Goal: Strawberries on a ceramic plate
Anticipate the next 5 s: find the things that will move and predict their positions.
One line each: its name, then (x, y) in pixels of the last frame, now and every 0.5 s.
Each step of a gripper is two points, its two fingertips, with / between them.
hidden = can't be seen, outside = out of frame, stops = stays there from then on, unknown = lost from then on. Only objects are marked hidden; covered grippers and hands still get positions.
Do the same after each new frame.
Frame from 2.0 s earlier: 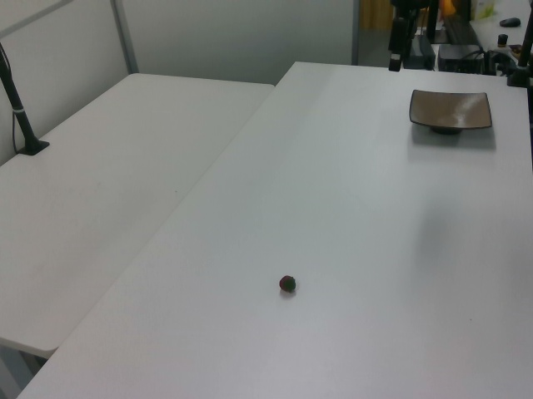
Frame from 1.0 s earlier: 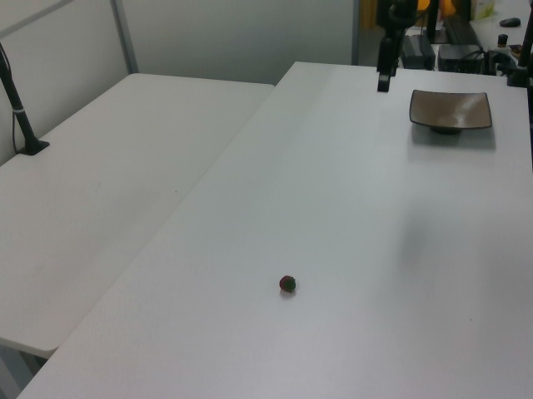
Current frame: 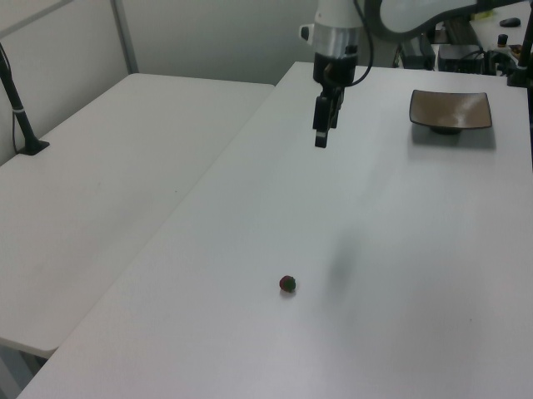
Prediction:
gripper: (331, 129)/(321, 147) (319, 165)/(309, 185) (307, 200)/(298, 223) (294, 226)/(285, 250) (288, 244)/(280, 270) (290, 248)/(283, 276) (292, 258)/(287, 283) (294, 264)/(292, 288) (294, 268)/(293, 290) (293, 273)/(293, 290) (292, 277)/(293, 287)

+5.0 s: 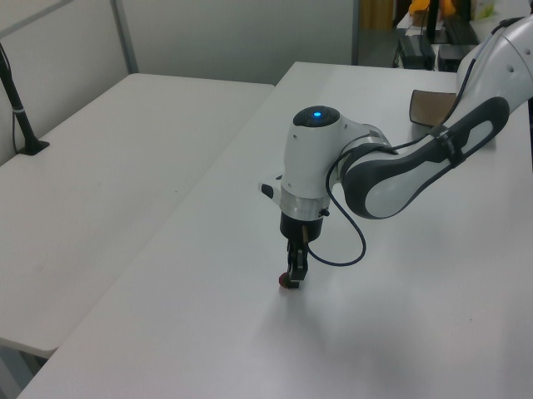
small red strawberry: (286, 280) (285, 278) (280, 265) (274, 208) (303, 154) (335, 114) (366, 96) (400, 101) (421, 113) (446, 106) (448, 109)
gripper: (292, 277)/(293, 287) (291, 276)/(292, 287) (287, 265)/(287, 275) (280, 206)/(279, 214) (308, 153)/(307, 160) (343, 109)/(342, 115) (373, 93)/(371, 99) (407, 96)/(405, 101) (426, 113)/(424, 118) (452, 103)/(452, 108) (458, 104)/(458, 109)

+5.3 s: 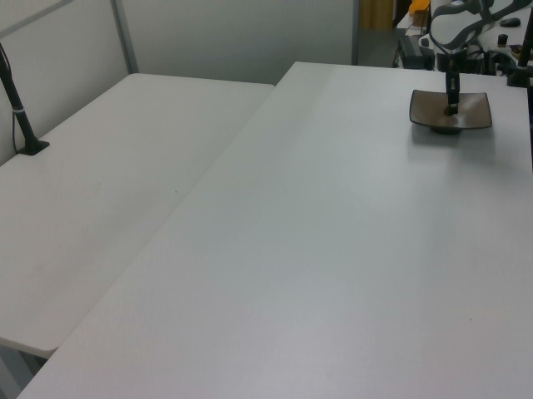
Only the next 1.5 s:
gripper: (454, 107)/(454, 113) (447, 99)/(447, 112) (431, 69)/(435, 79) (420, 54)/(415, 65)

